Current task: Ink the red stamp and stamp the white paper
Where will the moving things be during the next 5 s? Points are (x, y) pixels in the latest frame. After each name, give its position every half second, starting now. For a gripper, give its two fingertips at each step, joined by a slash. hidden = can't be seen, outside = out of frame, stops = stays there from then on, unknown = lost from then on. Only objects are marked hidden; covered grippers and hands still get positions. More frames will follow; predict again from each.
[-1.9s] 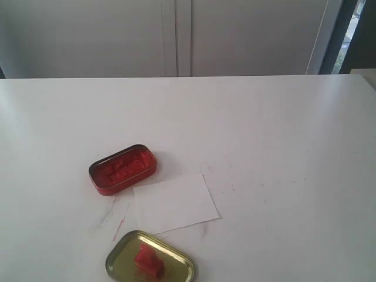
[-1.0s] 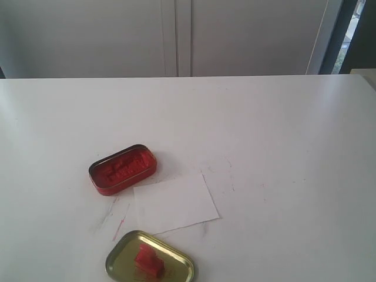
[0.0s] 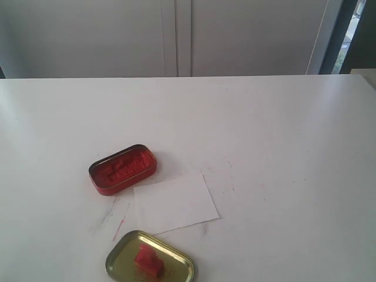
robot's right gripper: outside outside outside outside outside outside outside (318, 160)/(318, 160) (257, 170)/(257, 170) (196, 201)/(196, 201) (153, 243)/(153, 243)

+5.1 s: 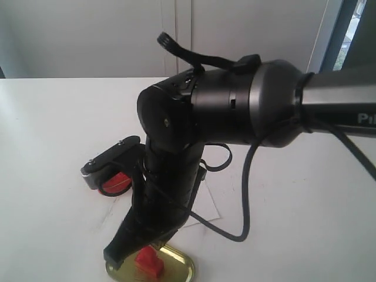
red stamp: (149, 261) (149, 261) (149, 261) (149, 261) (149, 261) (150, 261) (151, 263) (152, 264) (152, 262) (149, 251) (152, 217)
robot's right gripper: (156, 246)/(156, 246) (138, 249)/(151, 237) (134, 259)/(151, 240) (135, 266)/(155, 242) (140, 267)/(159, 244) (143, 272)/(162, 249) (145, 265)/(158, 248) (149, 266)/(157, 256) (150, 264)/(156, 257) (146, 256)/(152, 248) (151, 220)/(157, 213)

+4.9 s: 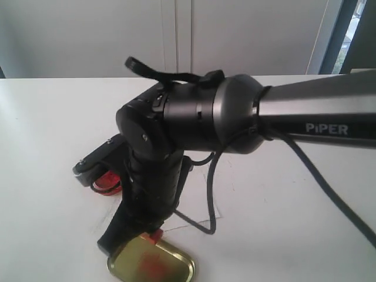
red stamp: (150, 231) (158, 161) (148, 161) (138, 161) (135, 161) (136, 161) stops
robot's right gripper: (147, 234)/(154, 226) (155, 164)/(161, 159) (136, 149)/(141, 144) (133, 158)/(138, 154) (139, 163)/(143, 158) (139, 165)/(143, 161) (141, 172)/(145, 168) (139, 174)/(144, 170) (139, 174)/(143, 170) (138, 172)/(143, 168) (138, 168)/(142, 164)

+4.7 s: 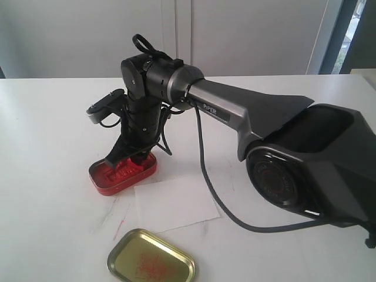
red stamp: (138, 160) (139, 158) (139, 156) (139, 155) (139, 154) (137, 152) (137, 150) (136, 146) stops
robot's right gripper: (138, 171)/(142, 166) (139, 166)/(144, 162) (140, 164)/(144, 159) (138, 157)/(143, 153) (138, 155)/(142, 151) (138, 154)/(142, 150) (137, 153)/(142, 149) (136, 148)/(140, 144) (136, 148)/(140, 144) (136, 147)/(140, 143) (129, 143)/(134, 140)

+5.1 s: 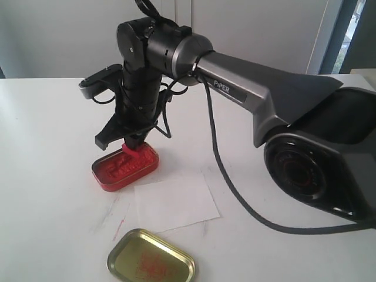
red stamp: (133, 147) (156, 173) (172, 194) (173, 195) (172, 196) stops
robot's right gripper: (132, 150)/(137, 147) (156, 178)/(161, 174) (169, 194)/(174, 190) (169, 194)/(174, 190) (170, 196)/(175, 192) (170, 200)/(175, 196) (171, 205)/(176, 201) (172, 207)/(177, 203) stops

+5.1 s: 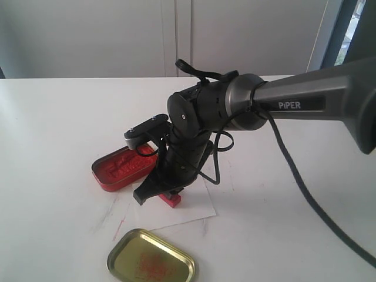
red stamp: (170, 197) (170, 197) (172, 199) (172, 198) (170, 191) (170, 187) (171, 162) (184, 132) (183, 133) (179, 142) (178, 147)
robot's right gripper: (172, 208)/(177, 204) (172, 207)/(177, 203) (169, 200)/(174, 196) (171, 201)/(177, 198) (168, 191)/(173, 187) (168, 188)/(173, 184) (167, 166)/(173, 165) (183, 128)/(188, 130) (181, 131)/(184, 134) (177, 139)/(180, 142) (176, 139)/(181, 145)

